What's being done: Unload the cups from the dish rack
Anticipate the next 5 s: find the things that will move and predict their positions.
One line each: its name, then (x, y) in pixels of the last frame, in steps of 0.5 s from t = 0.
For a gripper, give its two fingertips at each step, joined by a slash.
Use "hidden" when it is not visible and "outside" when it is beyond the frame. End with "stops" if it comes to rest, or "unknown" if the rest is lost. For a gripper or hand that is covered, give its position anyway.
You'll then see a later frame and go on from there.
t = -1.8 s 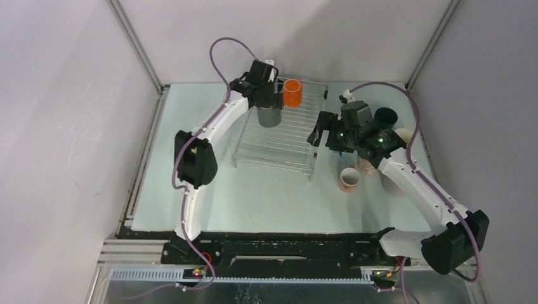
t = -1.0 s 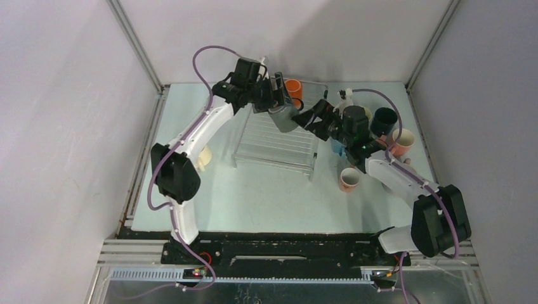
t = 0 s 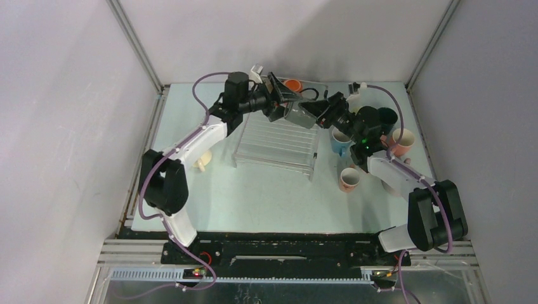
large dark gray mug: (301, 113) (303, 111) (311, 121) (322, 160) (325, 176) (327, 192) (329, 200) stops
robot's left gripper: (293, 111)/(302, 98) (297, 111)/(303, 95) (283, 104)/(291, 90) (267, 111)/(281, 103) (264, 120)/(282, 115) (262, 122)/(281, 118) (261, 123)/(281, 121) (260, 126)/(280, 124) (258, 127)/(279, 125) (246, 128)/(267, 128) (243, 141)/(264, 142)
robot's right gripper: (300, 104)/(301, 108) (301, 104)/(301, 104) (306, 114)/(307, 115) (313, 156)/(315, 156) (319, 196)/(321, 196) (318, 200)/(319, 200) (317, 203)/(318, 203) (312, 204)/(321, 202) (309, 196)/(330, 194) (298, 134)/(323, 134) (290, 98)/(312, 98)

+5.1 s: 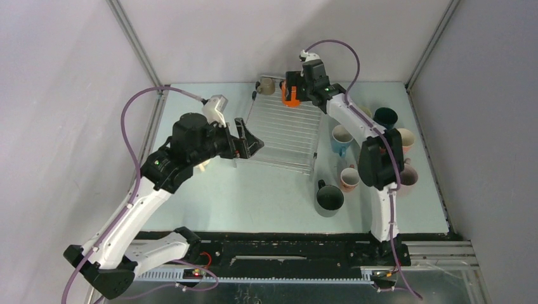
orange mug with black handle: (292, 92) (292, 92) (290, 91) (288, 91) (288, 99) (285, 104) (280, 108) (275, 111) (270, 111) (266, 110) (262, 109)
robot's left gripper: (241, 141)/(262, 143) (239, 144)/(261, 145) (241, 145)/(263, 146) (242, 146)/(264, 147) (243, 143)/(265, 144) (243, 150)/(263, 148) (248, 140)/(264, 131) (252, 131)/(262, 120) (256, 121)/(261, 111) (261, 110)/(260, 104) (261, 106)/(261, 106)
robot's right gripper: (288, 93)/(309, 92) (287, 92)/(307, 89) (283, 89)/(302, 85) (281, 87)/(299, 83) (281, 94)/(299, 90) (279, 107)/(298, 104) (276, 107)/(295, 107) (271, 101)/(286, 106) (268, 101)/(280, 110) (264, 99)/(272, 109) (262, 98)/(267, 110)

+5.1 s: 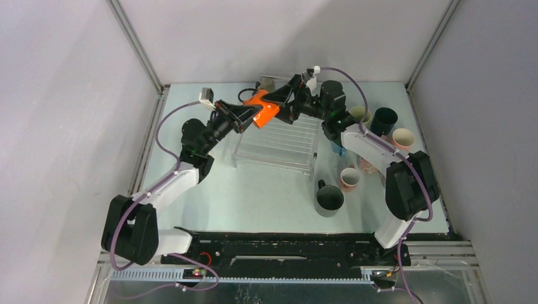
orange mug with black handle: (261, 108) (253, 116) (226, 148) (214, 171) (215, 179) (219, 182) stops
robot's left gripper: (261, 106)/(261, 106) (257, 114)/(257, 114) (234, 147)/(234, 147) (226, 173)/(226, 173) (228, 181)/(229, 181) (226, 183)/(233, 182) (220, 174)/(238, 171) (234, 105)/(258, 103) (251, 80)/(271, 81) (260, 77)/(277, 74) (262, 73)/(277, 67)
robot's right gripper: (262, 98)/(267, 111) (271, 97)/(275, 109) (276, 102)/(285, 112) (277, 106)/(290, 112) (273, 115)/(289, 120) (276, 119)/(292, 123) (285, 133)/(303, 133) (304, 130)/(323, 131) (307, 132)/(327, 133) stops

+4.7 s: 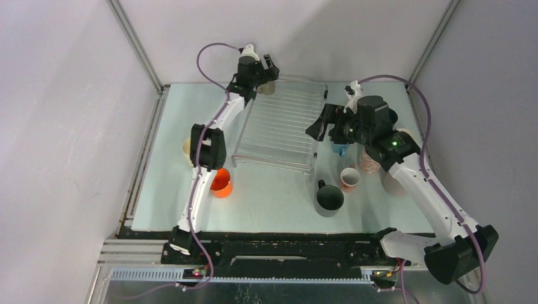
small beige cup: (266, 86) (266, 86) (267, 87) (269, 92) (270, 94) (270, 94) (270, 94) (270, 94) (271, 94) (272, 97) (270, 108)
robot's left gripper: (261, 74)/(278, 70) (263, 75)/(277, 68) (266, 80)/(277, 71) (272, 87)/(282, 78) (269, 85)/(283, 76) (253, 83)/(270, 79) (259, 96)/(271, 95) (263, 98)/(270, 98) (267, 99)/(269, 99) (270, 101)/(272, 101) (267, 112)/(268, 112)
robot's right gripper: (308, 130)/(329, 132) (308, 133)/(328, 135) (309, 135)/(329, 137) (311, 138)/(330, 140) (312, 139)/(332, 140) (312, 139)/(331, 141) (310, 140)/(329, 142) (309, 140)/(329, 142) (309, 141)/(329, 143) stops

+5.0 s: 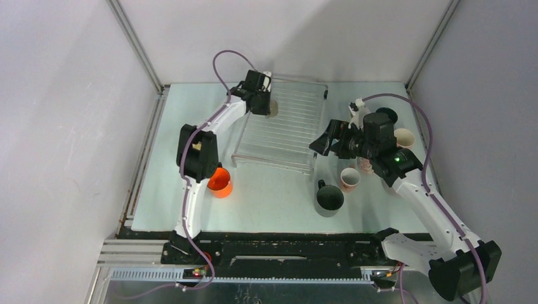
small beige cup: (270, 108) (271, 108) (271, 106) (271, 105) (274, 99) (280, 108) (283, 116) (284, 122) (285, 127) (285, 148) (290, 185)
robot's left gripper: (268, 113)/(269, 113) (263, 114)/(270, 115) (265, 113)/(272, 114) (268, 111)/(269, 111) (271, 105)/(272, 105) (280, 117)/(281, 117) (280, 125)/(280, 125) (283, 135)/(284, 135) (282, 140)/(285, 136) (249, 154)/(265, 150) (227, 147)/(249, 144)
robot's right gripper: (311, 145)/(330, 147) (312, 146)/(331, 148) (312, 147)/(330, 149) (312, 148)/(330, 150) (308, 139)/(325, 142) (302, 125)/(314, 130) (294, 119)/(302, 124) (286, 120)/(289, 123) (283, 121)/(283, 121) (282, 136)/(282, 136) (284, 189)/(284, 189)

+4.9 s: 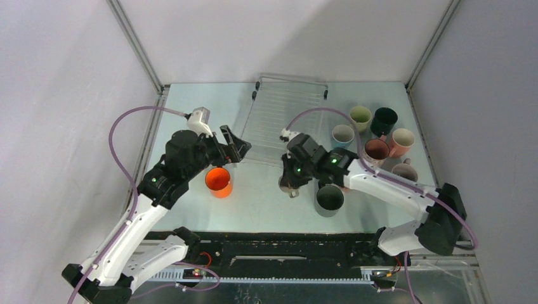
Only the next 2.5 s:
small beige cup: (289, 184) (296, 193) (300, 199) stops
robot's right gripper: (283, 183)/(283, 183) (293, 200)/(293, 200) (292, 204)/(295, 202) (285, 202)/(301, 193) (292, 165)/(315, 159) (310, 144)/(332, 139)

